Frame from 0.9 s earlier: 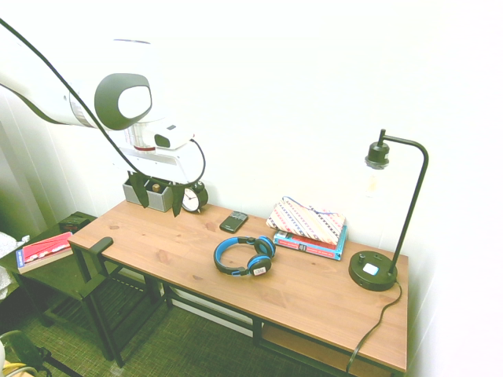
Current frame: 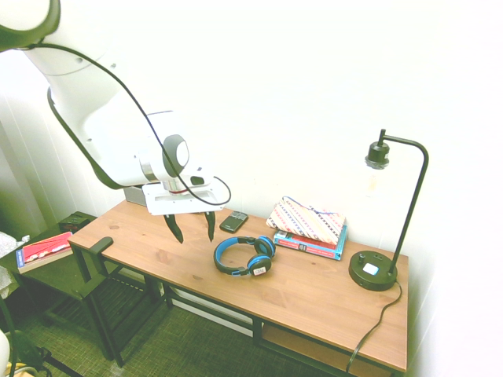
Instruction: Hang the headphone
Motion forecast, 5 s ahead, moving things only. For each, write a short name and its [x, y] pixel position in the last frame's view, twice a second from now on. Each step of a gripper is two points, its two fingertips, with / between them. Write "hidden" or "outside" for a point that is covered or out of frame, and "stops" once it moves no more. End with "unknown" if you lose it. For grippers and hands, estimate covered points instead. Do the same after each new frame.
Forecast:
blue and black headphones: [245, 256] [245, 256] [245, 256] [245, 256] [243, 256] [228, 237] [128, 209] [53, 255] [67, 296] [81, 300] [86, 299]
gripper: [210, 238]/[182, 240] [223, 253]/[197, 253] [229, 254]/[205, 251] [225, 253]/[209, 251] [220, 254]/[215, 253] [206, 234]/[206, 234] [100, 200]/[100, 200] [35, 236]/[35, 236] [55, 275]/[55, 275] [76, 279]/[76, 279] [78, 279]/[78, 279]

